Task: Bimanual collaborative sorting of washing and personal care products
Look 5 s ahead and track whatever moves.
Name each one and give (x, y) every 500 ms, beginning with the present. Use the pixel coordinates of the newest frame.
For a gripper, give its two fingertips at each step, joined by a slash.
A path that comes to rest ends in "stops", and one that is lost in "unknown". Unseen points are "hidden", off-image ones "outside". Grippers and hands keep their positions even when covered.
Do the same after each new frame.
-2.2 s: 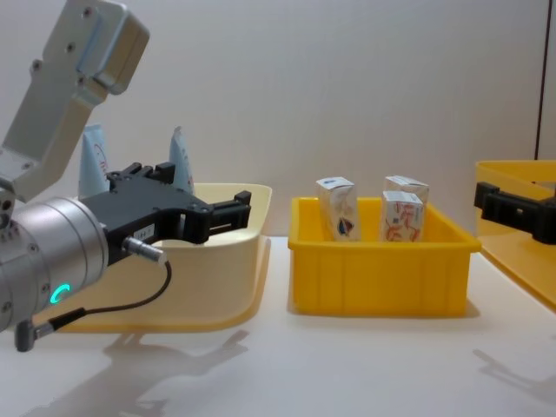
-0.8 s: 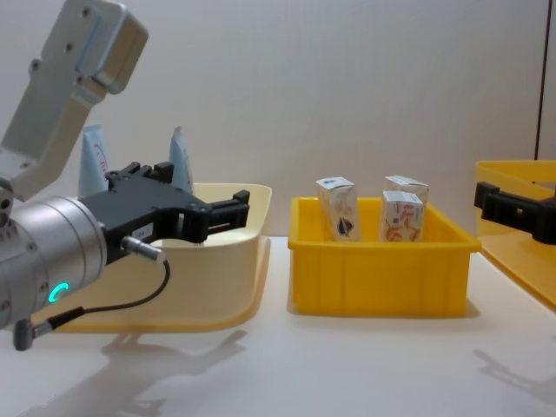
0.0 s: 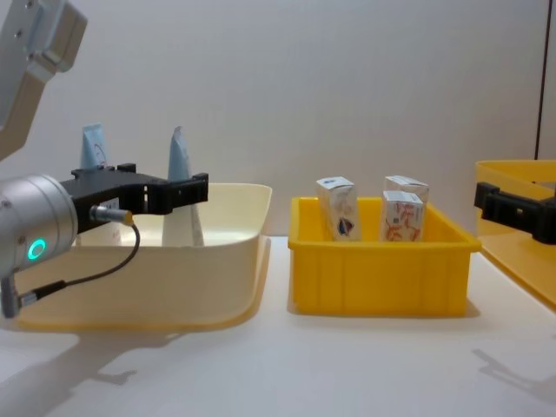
blue and white tube: (183, 213) (183, 213) (185, 206) (188, 198) (196, 147) (226, 81) (275, 86) (301, 98) (307, 101) stops
left gripper: (129, 175)/(202, 187) (145, 173)/(214, 178) (160, 166)/(208, 168) (174, 158)/(201, 159) (184, 105)/(203, 103) (212, 33)/(229, 29) (265, 31)/(282, 28) (295, 48)/(311, 45) (302, 51)/(318, 48) stops
right gripper: (480, 196)/(554, 189) (480, 196)/(554, 189) (480, 196)/(554, 189) (480, 196)/(554, 189) (480, 196)/(554, 189) (480, 196)/(554, 189) (480, 196)/(554, 189) (480, 196)/(554, 189) (440, 176)/(515, 164) (381, 140)/(447, 125) (310, 123)/(371, 107)

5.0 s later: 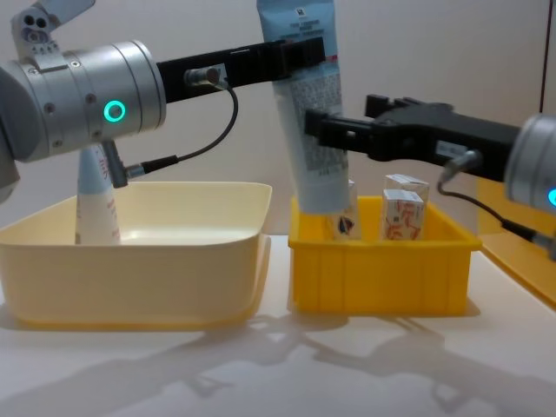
blue and white tube: (310, 103) (310, 103) (307, 104) (314, 103) (371, 84) (463, 46) hidden hidden hidden hidden hidden
left gripper: (305, 53)/(321, 50) (305, 53)/(321, 50) (301, 53)/(324, 50) (280, 55)/(338, 47) (258, 57)/(347, 45) stops
right gripper: (310, 123)/(371, 107) (270, 148)/(332, 131) (265, 157)/(316, 141) (277, 155)/(320, 142) (335, 131)/(379, 121) (427, 93)/(472, 84) outside outside outside outside outside

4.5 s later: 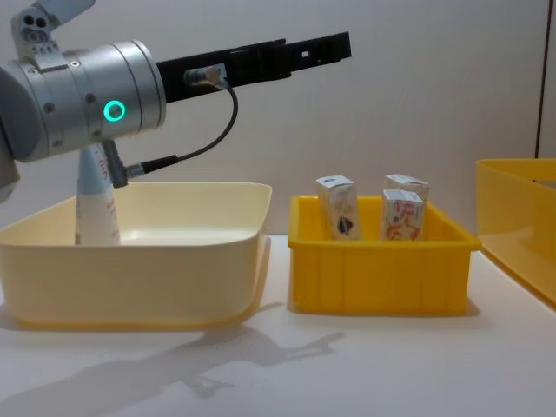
left gripper: (258, 57)/(347, 45) (258, 57)/(347, 45) (258, 57)/(347, 45) (258, 57)/(347, 45) (258, 57)/(347, 45) (258, 58)/(347, 46) (258, 59)/(347, 47) (256, 69)/(341, 61) (242, 113)/(311, 121) (211, 139)/(283, 158) (181, 165)/(255, 194)
right gripper: outside outside outside outside outside outside outside outside (549, 124)/(554, 119) (521, 154)/(554, 148) (492, 184)/(554, 178)

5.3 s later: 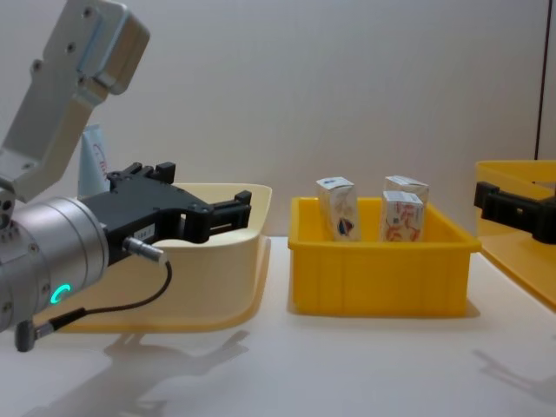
white soap box with red pattern: (400, 243) (400, 243) (400, 243) (400, 243) (400, 243) (400, 243) (400, 243) (400, 243) (397, 243) (393, 243) (389, 243)
right gripper: (480, 196)/(554, 189) (480, 196)/(554, 189) (480, 196)/(554, 189) (480, 196)/(554, 189) (474, 195)/(550, 189) (458, 193)/(536, 186) (409, 189)/(483, 185) (372, 196)/(443, 194) (366, 203)/(428, 202) (366, 209)/(418, 208) (367, 215)/(407, 215)

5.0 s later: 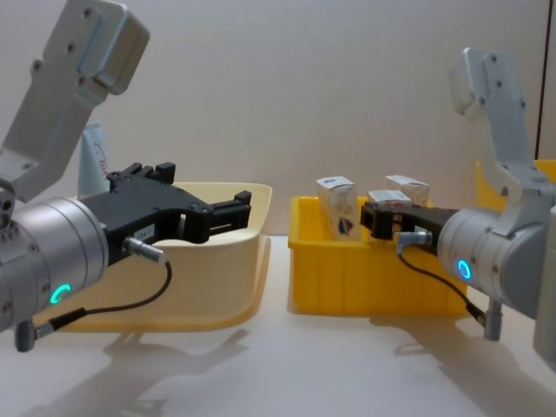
white soap box with red pattern: (389, 243) (392, 237) (414, 188) (467, 129) (526, 72) hidden hidden hidden hidden hidden hidden
right gripper: (367, 215)/(407, 215) (371, 210)/(410, 210) (394, 161)/(435, 160) (452, 100)/(482, 98) (518, 39)/(535, 37) outside outside outside outside outside outside

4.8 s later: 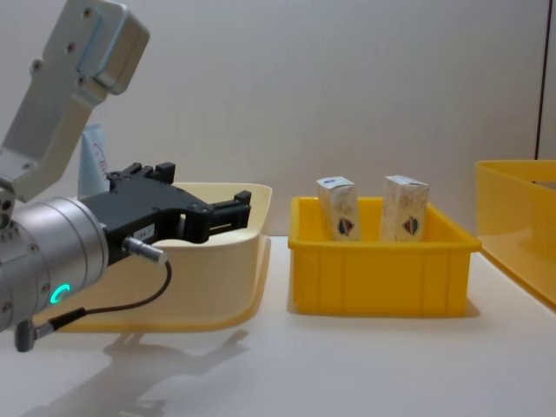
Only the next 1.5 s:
right gripper: outside (539, 116)/(554, 109) (507, 158)/(554, 151) (483, 192)/(554, 185)

